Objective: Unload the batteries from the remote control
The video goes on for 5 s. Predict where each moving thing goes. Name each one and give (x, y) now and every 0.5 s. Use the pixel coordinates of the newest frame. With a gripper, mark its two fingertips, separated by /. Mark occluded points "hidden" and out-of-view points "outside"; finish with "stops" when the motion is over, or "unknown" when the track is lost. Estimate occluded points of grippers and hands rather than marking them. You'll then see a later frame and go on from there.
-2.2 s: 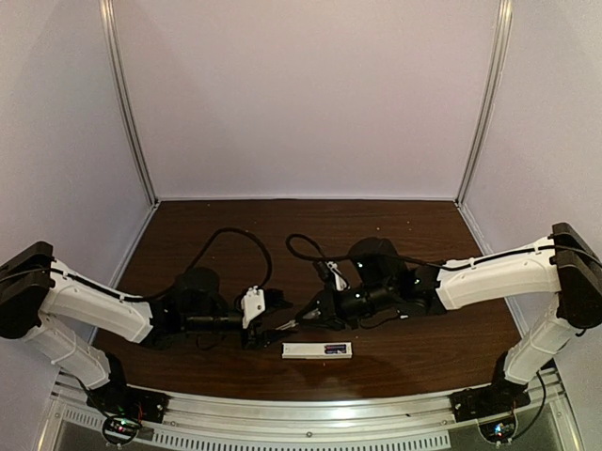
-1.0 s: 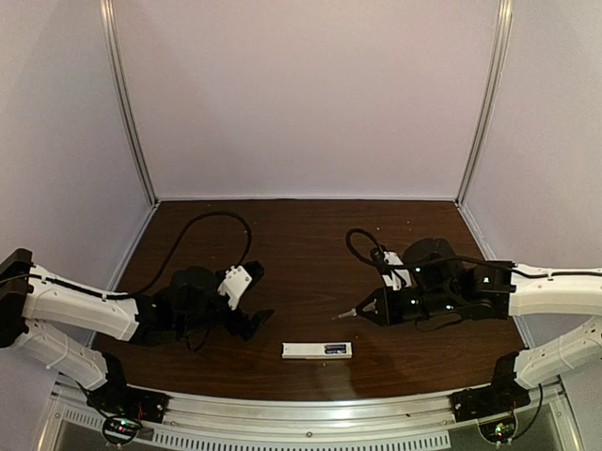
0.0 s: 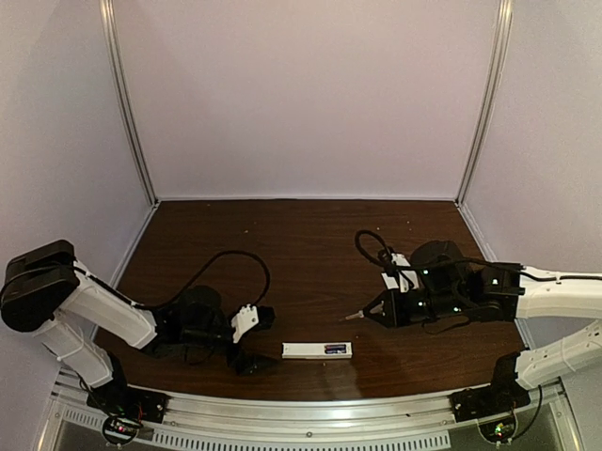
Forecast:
white remote control: (317, 350) (317, 350) (317, 350) (317, 350) (317, 348) (320, 334) (316, 303) (312, 298) (316, 304) (317, 307) (315, 325)
clear-handled screwdriver: (363, 314) (370, 316) (379, 322) (380, 322) (380, 321) (383, 313) (391, 294) (398, 283) (394, 284) (384, 285) (371, 299)
purple battery: (336, 351) (336, 351) (336, 351) (336, 351) (335, 349) (338, 334) (333, 299) (329, 293) (333, 300) (334, 304) (332, 325)
purple battery: (335, 348) (335, 348) (335, 348) (335, 348) (334, 344) (337, 330) (332, 295) (327, 290) (331, 296) (333, 300) (331, 320)
left gripper: (279, 362)/(274, 314) (292, 362)/(290, 318) (302, 367)/(304, 323) (309, 361)/(310, 332) (311, 355)/(312, 337) (314, 342)/(312, 325) (310, 313)/(304, 295) (307, 309)/(301, 291) (312, 314)/(308, 296) (312, 317)/(308, 299) (309, 334)/(308, 317)
right gripper: (364, 317)/(362, 310) (371, 319)/(369, 312) (380, 326)/(379, 319) (382, 325)/(381, 318) (383, 324)/(382, 318) (385, 316)/(384, 310) (392, 298)/(392, 290) (398, 287)/(399, 280) (394, 287)/(395, 280) (384, 289)/(384, 282) (372, 303)/(371, 297)

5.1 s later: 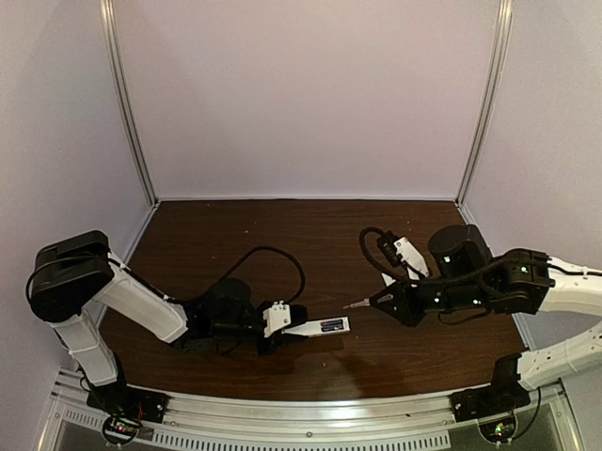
white remote control: (315, 328) (315, 332) (318, 334) (320, 337) stops
clear-handled screwdriver: (369, 302) (364, 316) (365, 318) (362, 321) (358, 323) (357, 328) (358, 331) stops
purple battery: (332, 328) (332, 332) (335, 334) (337, 338) stops
purple battery: (331, 323) (332, 328) (334, 330) (337, 334) stops
left gripper: (309, 336)/(308, 319) (309, 341)/(308, 324) (311, 342)/(311, 325) (314, 346)/(314, 329) stops
right gripper: (371, 305)/(369, 299) (366, 319)/(363, 314) (366, 319)/(362, 315) (361, 325)/(358, 320) (357, 327)/(355, 322) (357, 330)/(353, 325) (359, 333)/(355, 328) stops

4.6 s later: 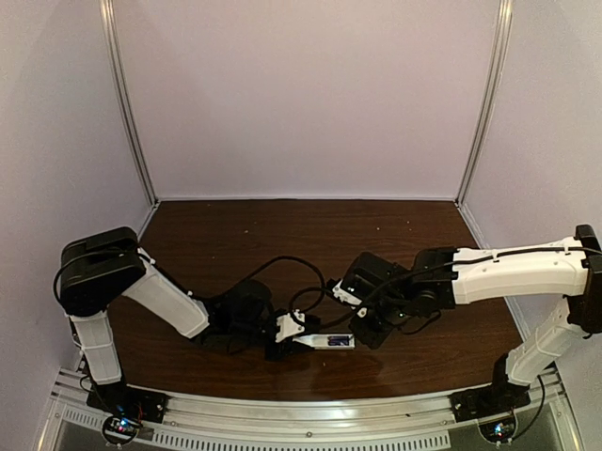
purple battery: (339, 343) (339, 342) (340, 343) (340, 343) (345, 350) (360, 367) (365, 370) stops

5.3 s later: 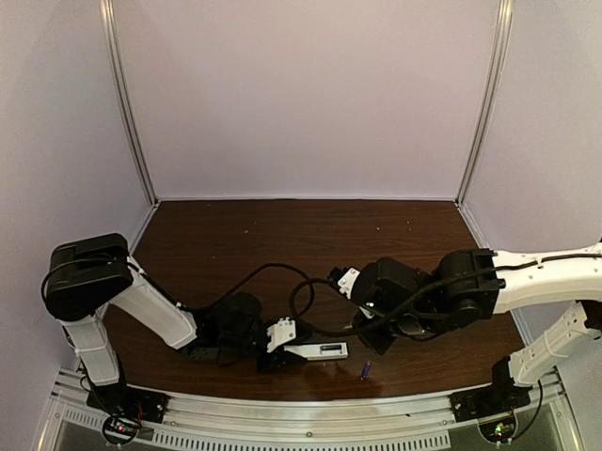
white remote control: (314, 351) (314, 361) (314, 362) (314, 362) (314, 362) (314, 362) (315, 358) (320, 350) (322, 340) (321, 334) (324, 334)
clear-handled screwdriver: (357, 324) (349, 342) (347, 336) (355, 335) (358, 348) (357, 350) (354, 349) (353, 347) (350, 344) (353, 338) (355, 336)
purple battery: (330, 348) (331, 358) (331, 359) (331, 359) (331, 359) (331, 359) (332, 355) (336, 346) (336, 334) (334, 326) (338, 327)
left gripper: (308, 360)/(309, 343) (307, 368)/(309, 351) (307, 368)/(309, 351) (307, 368)/(309, 351) (307, 368)/(309, 351) (307, 368)/(309, 351) (308, 365)/(310, 348) (314, 359)/(314, 342) (317, 350)/(317, 333) (317, 343)/(315, 327) (320, 344)/(319, 328)
right gripper: (356, 328)/(353, 322) (349, 346)/(345, 341) (346, 339)/(343, 334) (354, 339)/(351, 333) (358, 352)/(354, 347) (356, 354)/(353, 348) (353, 352)/(351, 346) (351, 351)/(351, 344) (348, 348)/(348, 341) (350, 341)/(352, 334) (352, 338)/(356, 332)

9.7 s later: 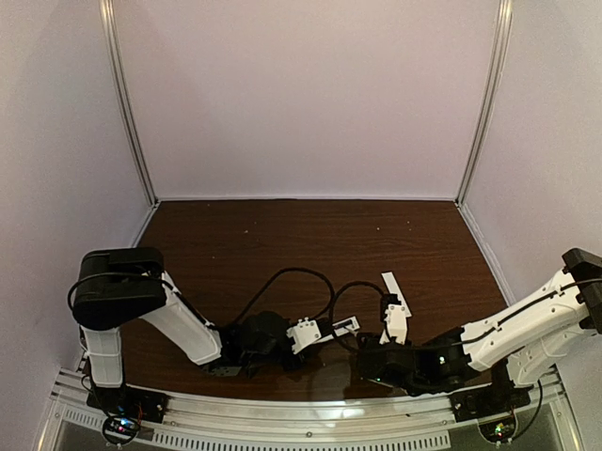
clear-handled screwdriver: (359, 337) (355, 335) (344, 331) (345, 331) (357, 332) (355, 331) (351, 329) (342, 327) (338, 325) (340, 324) (362, 316)
purple battery: (343, 324) (342, 322) (340, 319) (340, 319) (344, 319) (344, 319) (343, 319) (337, 320) hidden hidden (358, 367)
right gripper: (357, 338)/(360, 333) (353, 337)/(357, 331) (342, 333)/(347, 329) (343, 333)/(348, 328) (354, 333)/(359, 328) (353, 332)/(358, 327) (350, 330)/(354, 325) (340, 328)/(344, 323) (336, 326)/(340, 321) (338, 326)/(342, 321) (357, 318)/(361, 312)

